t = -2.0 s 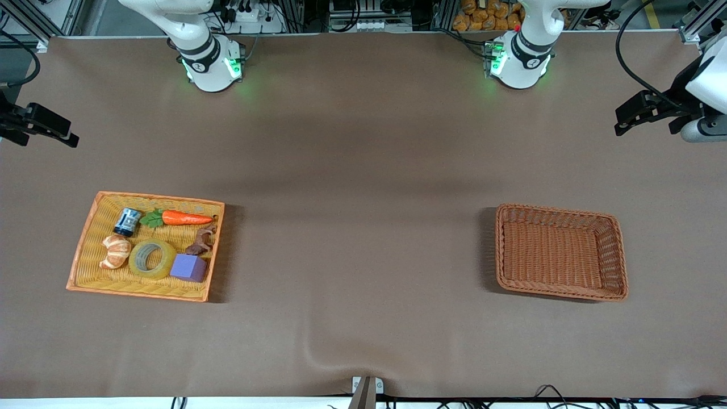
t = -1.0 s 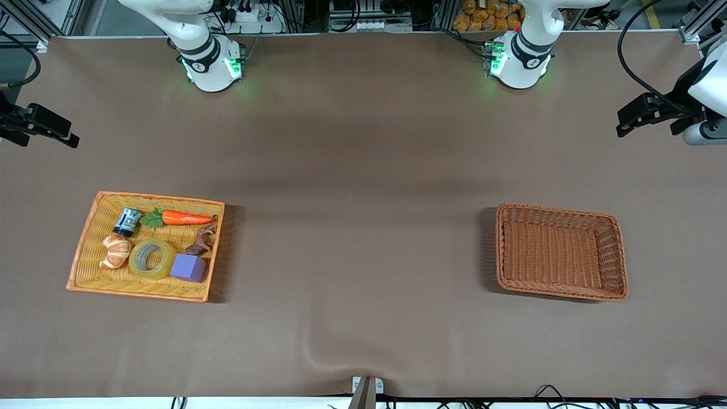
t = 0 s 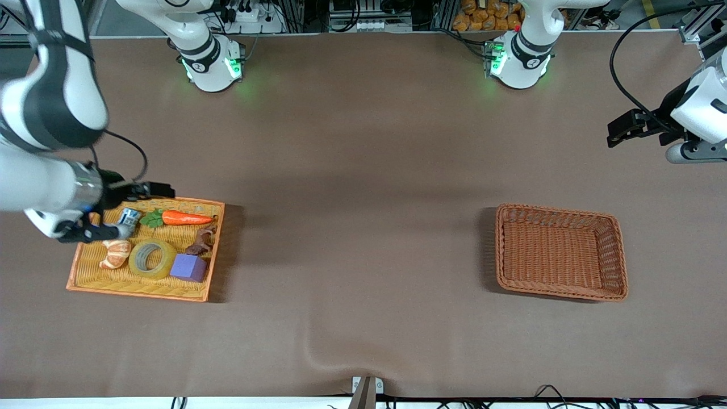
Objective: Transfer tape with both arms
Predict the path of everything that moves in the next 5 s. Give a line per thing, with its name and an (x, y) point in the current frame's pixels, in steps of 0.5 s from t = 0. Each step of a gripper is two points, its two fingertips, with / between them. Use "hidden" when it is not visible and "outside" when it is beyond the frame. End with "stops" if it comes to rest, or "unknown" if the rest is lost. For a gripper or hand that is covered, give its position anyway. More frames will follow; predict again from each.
yellow tape roll: (152, 259) (152, 259) (152, 259) (152, 259) (153, 258) (159, 256) (167, 261) (177, 258) (235, 253) (296, 238) (349, 227)
robot's left gripper: (610, 144)/(658, 141) (610, 145)/(657, 142) (607, 147)/(654, 145) (603, 151)/(649, 149) (588, 150)/(635, 150) (550, 161)/(596, 161) (523, 188)/(566, 191) (478, 213)/(516, 218) (467, 218)/(504, 221) (465, 224)/(501, 224) (461, 227)/(496, 226)
robot's right gripper: (139, 198)/(174, 195) (163, 223)/(196, 219) (147, 248)/(178, 241) (112, 270)/(146, 257) (126, 273)/(156, 260) (148, 267)/(157, 264) (147, 269)/(154, 266) (158, 268)/(165, 264) (217, 262)/(224, 259) (284, 242)/(292, 240) (341, 231)/(349, 229)

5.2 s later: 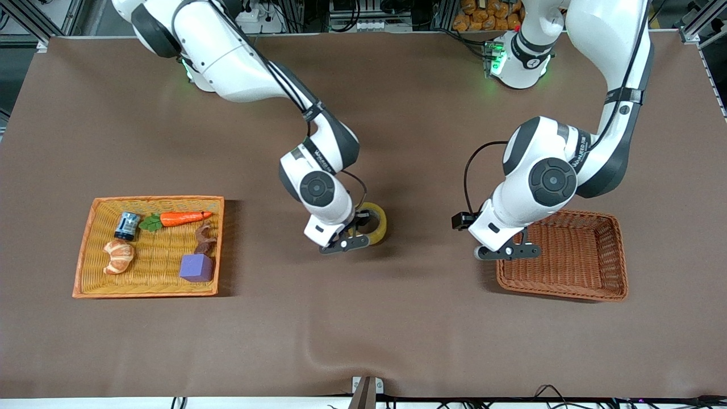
yellow tape roll: (367, 224) (370, 225) (370, 225) (370, 225) (370, 225) (378, 234) (422, 244) (513, 247) (546, 246) (550, 248) (552, 249)
robot's left gripper: (460, 227)/(496, 226) (458, 228)/(493, 226) (419, 221)/(453, 215) (372, 214)/(402, 205) (370, 219)/(396, 210) (379, 220)/(386, 217) (433, 244)/(440, 241) (533, 248)/(541, 248) (562, 246)/(570, 247) (565, 250)/(582, 251) (581, 234)/(620, 235)
robot's right gripper: (347, 228)/(355, 226) (338, 227)/(367, 223) (255, 243)/(291, 239) (131, 249)/(169, 241) (74, 208)/(119, 200) (49, 162)/(93, 163) (33, 158)/(80, 158) (33, 154)/(80, 154) (39, 153)/(85, 153) (43, 154)/(89, 153) (45, 156)/(89, 155)

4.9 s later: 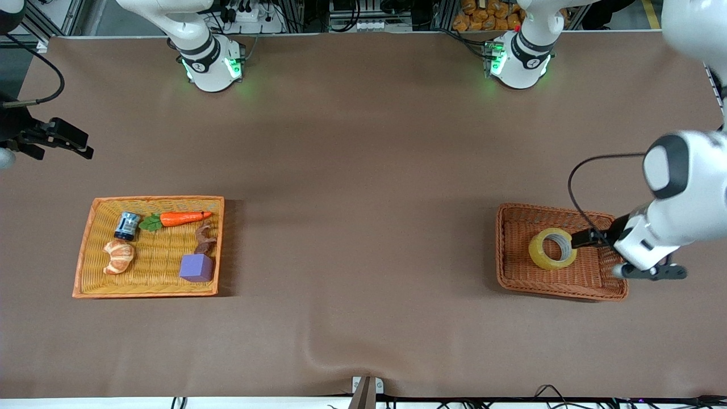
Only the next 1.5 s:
robot's left gripper: (574, 246)/(610, 247) (604, 188)/(651, 189) (616, 160)/(666, 161) (620, 159)/(670, 159)

